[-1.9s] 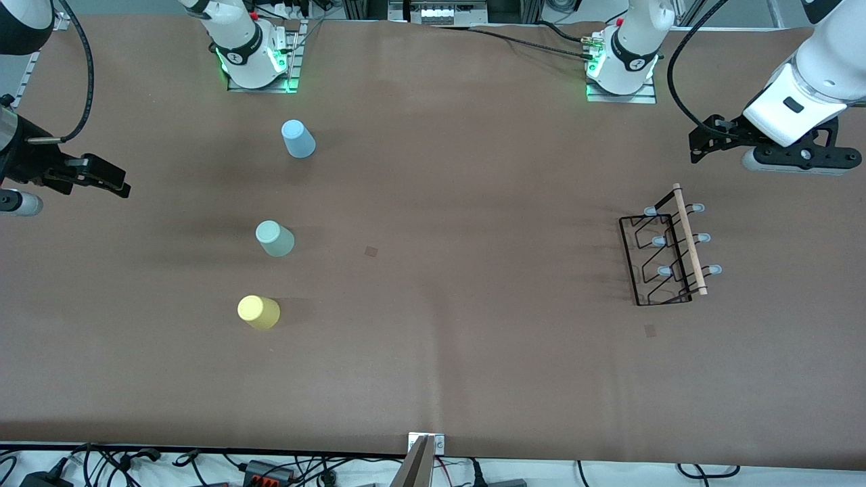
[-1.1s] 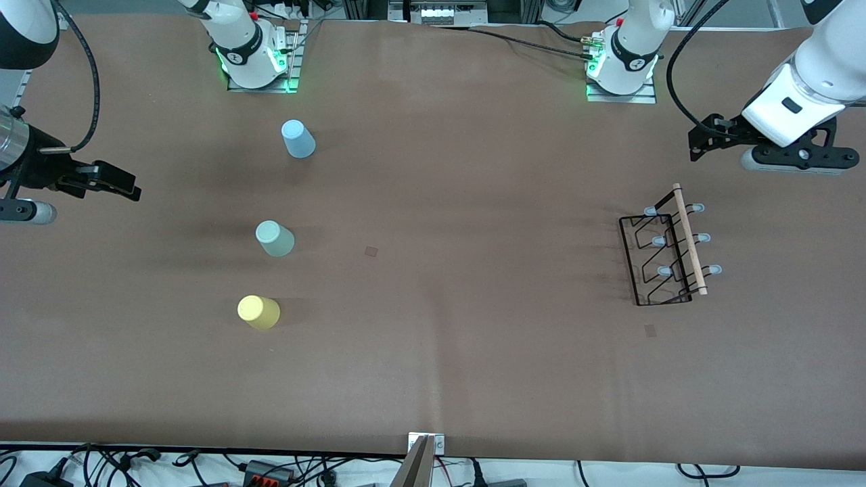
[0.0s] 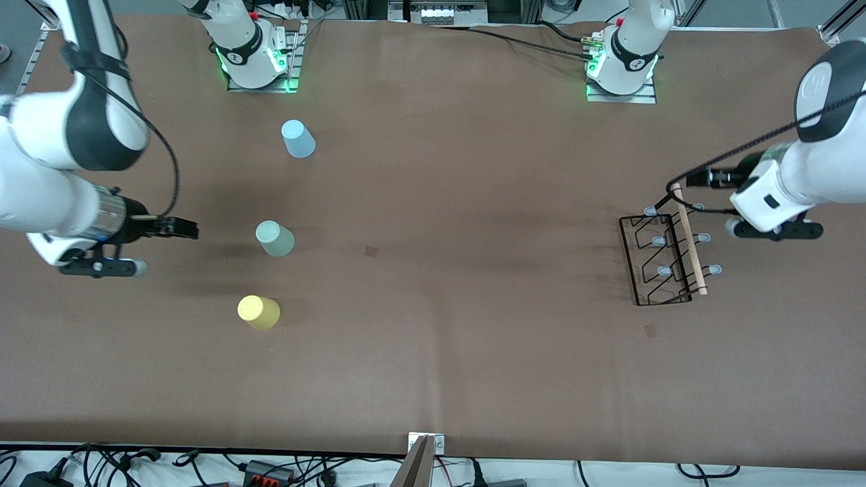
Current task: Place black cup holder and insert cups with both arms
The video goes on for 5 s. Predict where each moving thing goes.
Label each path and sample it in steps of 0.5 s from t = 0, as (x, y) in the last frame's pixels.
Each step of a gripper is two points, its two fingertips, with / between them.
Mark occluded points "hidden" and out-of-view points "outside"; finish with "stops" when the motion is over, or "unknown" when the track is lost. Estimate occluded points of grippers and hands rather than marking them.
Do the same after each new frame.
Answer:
black wire cup holder: (668, 249) (668, 249) (668, 249) (667, 248) (655, 247) (614, 243) (572, 239) (532, 232) (494, 222) (455, 213) (438, 208)
robot's left gripper: (691, 183)/(740, 183) (676, 232)/(720, 233) (673, 232)/(702, 231) (675, 229)/(688, 228) (679, 226)/(686, 225) (688, 222)/(695, 221) (609, 213)/(617, 214) (505, 189)/(512, 189) (451, 183)/(457, 183) (435, 178)/(441, 178) (427, 181)/(446, 181)
robot's right gripper: (152, 233)/(195, 234) (216, 247)/(255, 248) (233, 246)/(271, 247) (237, 239)/(274, 240) (242, 237)/(277, 239) (248, 235)/(283, 237) (253, 232)/(288, 233) (251, 233)/(285, 235) (248, 236)/(283, 238) (254, 240)/(281, 241) (258, 240)/(281, 242)

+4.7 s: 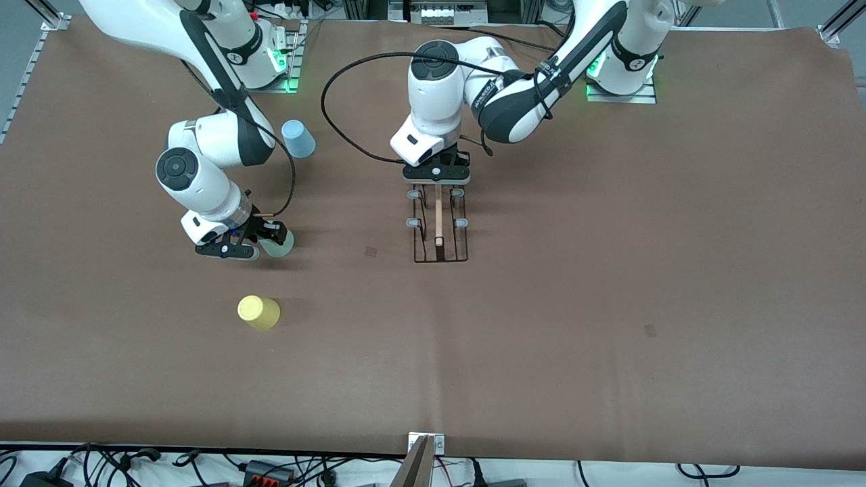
pale green cup: (275, 238) (271, 229) (271, 219) (351, 188) (393, 173) (410, 164) (415, 167) stops
robot's left gripper: (433, 180)/(441, 180) (433, 173)/(466, 172) (500, 160)/(546, 170) (619, 163)/(671, 183) (684, 162)/(734, 176) (685, 181)/(731, 193) stops
robot's right gripper: (257, 240)/(279, 242) (257, 239)/(280, 242) (245, 218)/(270, 222) (330, 180)/(356, 189) (382, 163)/(405, 175) (394, 157)/(417, 167) (395, 150)/(419, 160) (390, 146)/(423, 160) (341, 179)/(380, 189) (236, 250)/(276, 250) (222, 294)/(262, 288)

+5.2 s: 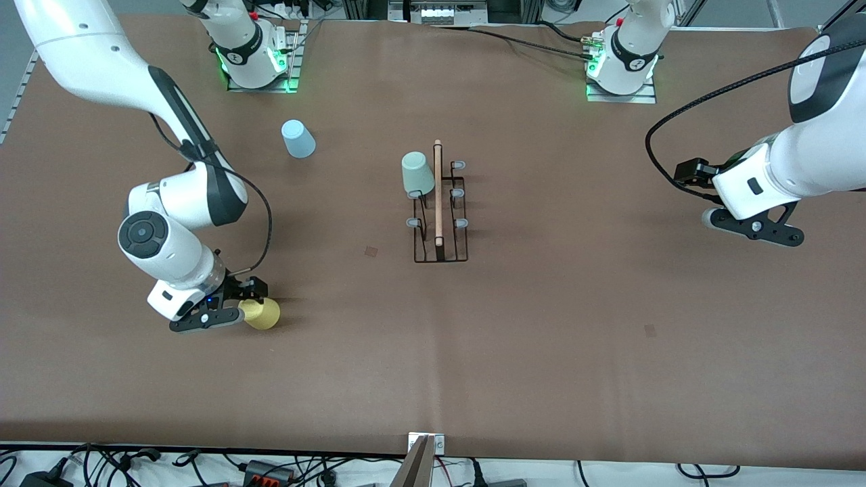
yellow cup: (258, 313) (258, 313) (261, 314) (268, 301) (367, 250) (396, 239) (415, 232) stops
robot's left gripper: (680, 182)/(727, 195) (677, 182)/(726, 194) (677, 182)/(727, 194) (677, 182)/(727, 194) (678, 169)/(728, 182) (678, 162)/(728, 176) (674, 166)/(725, 181) (681, 174)/(732, 187) (699, 186)/(751, 193) (696, 172)/(749, 179) (697, 173)/(750, 180)
robot's right gripper: (220, 309)/(260, 301) (233, 313)/(270, 307) (242, 315)/(268, 311) (246, 304)/(273, 300) (343, 246)/(372, 249) (384, 223)/(412, 228) (397, 228)/(424, 232) (352, 227)/(394, 233) (180, 214)/(228, 221) (27, 177)/(76, 190) (38, 164)/(91, 171)

